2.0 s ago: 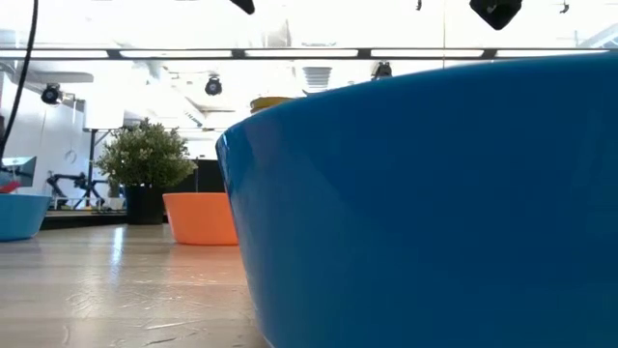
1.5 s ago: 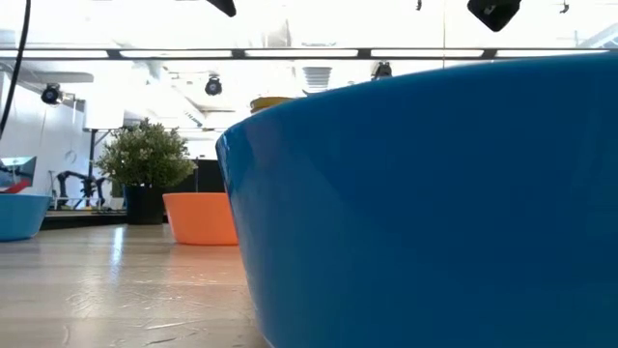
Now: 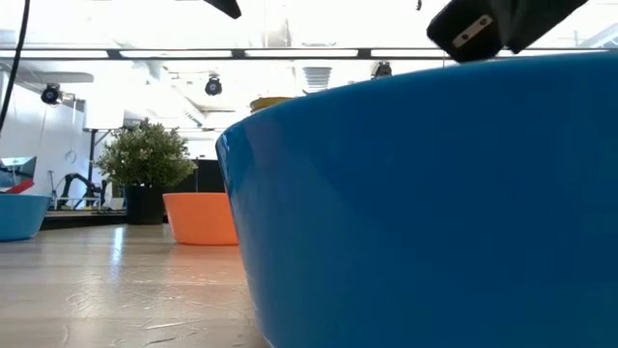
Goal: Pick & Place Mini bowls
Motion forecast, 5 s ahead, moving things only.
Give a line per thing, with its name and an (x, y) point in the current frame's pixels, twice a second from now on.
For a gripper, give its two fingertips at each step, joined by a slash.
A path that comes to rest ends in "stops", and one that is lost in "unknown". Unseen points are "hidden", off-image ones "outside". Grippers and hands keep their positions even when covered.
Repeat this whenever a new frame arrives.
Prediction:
blue mini bowl: (436, 208) (436, 208) (436, 208) (436, 208) (435, 194) (430, 128) (424, 61) (417, 13) (409, 38) (403, 69) (407, 107)
robot's right gripper: (494, 86)/(494, 86) (446, 73)/(438, 81) (432, 93)/(407, 136) (422, 192)/(408, 212) (406, 216)/(395, 233) (416, 303)/(404, 306) (409, 263)/(408, 263) (395, 60)/(395, 61) (403, 57)/(403, 57) (415, 107)/(415, 107) (415, 137)/(416, 137)

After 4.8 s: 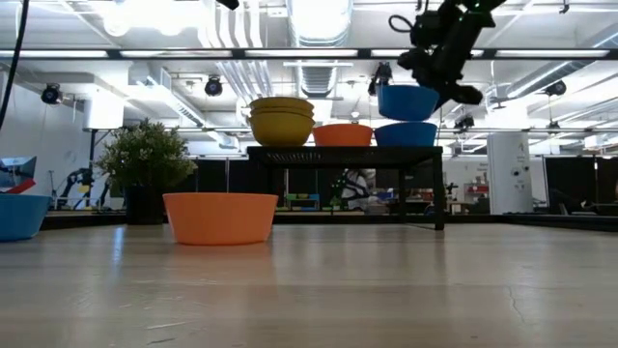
blue mini bowl: (408, 102) (406, 115) (406, 114) (406, 123) (406, 131) stops
robot's left gripper: (234, 3)/(234, 3) (234, 3)/(234, 3) (234, 3)/(234, 3) (234, 3)/(234, 3) (234, 3)/(234, 3) (222, 18)/(222, 18) (216, 39)/(216, 38) (200, 93)/(206, 89) (190, 135)/(197, 132) (192, 155)/(199, 149) (207, 166)/(216, 158)
robot's right gripper: (420, 131)/(420, 131) (419, 145)/(419, 145) (418, 144)/(419, 144) (410, 140)/(417, 144) (413, 115)/(421, 120) (427, 16)/(429, 25) outside outside stops

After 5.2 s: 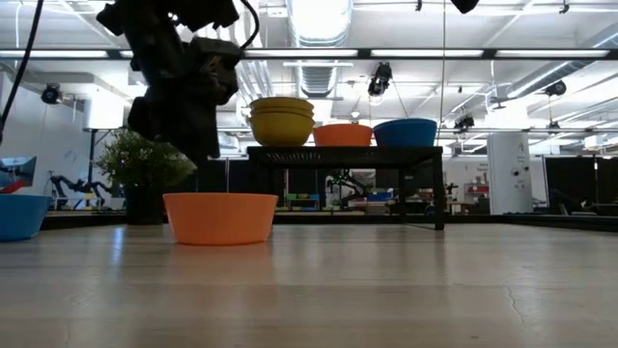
orange mini bowl: (220, 218) (220, 218) (224, 218) (234, 217) (284, 145) (325, 48) (330, 2) (326, 19) (341, 50) (343, 76) (340, 101)
robot's left gripper: (207, 164)/(216, 156) (193, 196)/(203, 192) (202, 219)/(213, 217) (210, 216)/(211, 216) (258, 169)/(258, 169) (310, 72)/(310, 72) (315, 9)/(315, 9) (307, 39)/(307, 39) (327, 65)/(327, 65) (329, 88)/(329, 88) (326, 98)/(326, 98)

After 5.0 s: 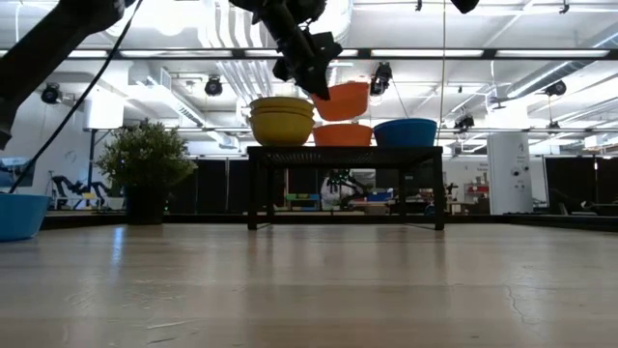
orange mini bowl: (340, 101) (341, 107) (344, 108) (345, 107) (345, 108) (344, 110) (344, 111) (344, 111) (344, 111) (344, 117) (342, 130)

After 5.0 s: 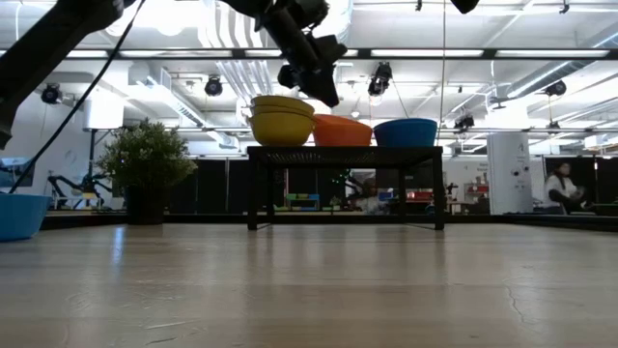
robot's left gripper: (332, 102)/(335, 100) (333, 100)/(334, 100) (333, 106)/(333, 106) (330, 115)/(330, 115) (331, 89)/(331, 89) (311, 59)/(311, 59) (255, 30)/(255, 30) (193, 36)/(193, 36) (123, 62)/(123, 62) (57, 112)/(57, 112) (33, 149)/(41, 150)

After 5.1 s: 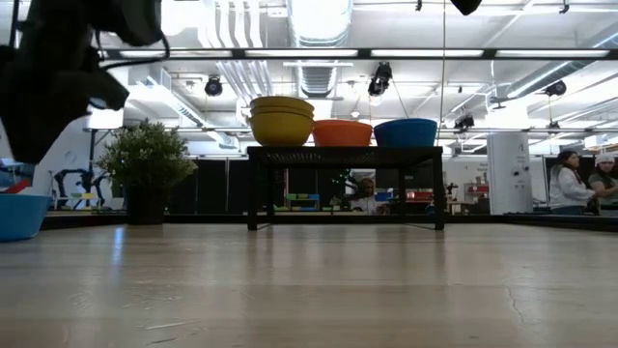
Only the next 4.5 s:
blue mini bowl: (10, 217) (10, 217) (10, 217) (14, 214) (100, 161) (224, 128) (302, 113) (344, 94) (350, 90) (352, 88)
robot's left gripper: (23, 158)/(33, 160) (31, 183)/(41, 185) (35, 204)/(46, 205) (35, 215)/(38, 216) (126, 144)/(126, 144) (223, 109)/(223, 109) (306, 108)/(306, 108) (324, 95)/(324, 95) stops
robot's right gripper: outside/(430, 1) outside/(430, 1) outside/(430, 1) outside/(430, 0) outside/(430, 0) outside/(430, 0) outside/(434, 5) (443, 36)/(443, 37) (417, 43)/(418, 51) (387, 73)/(395, 90)

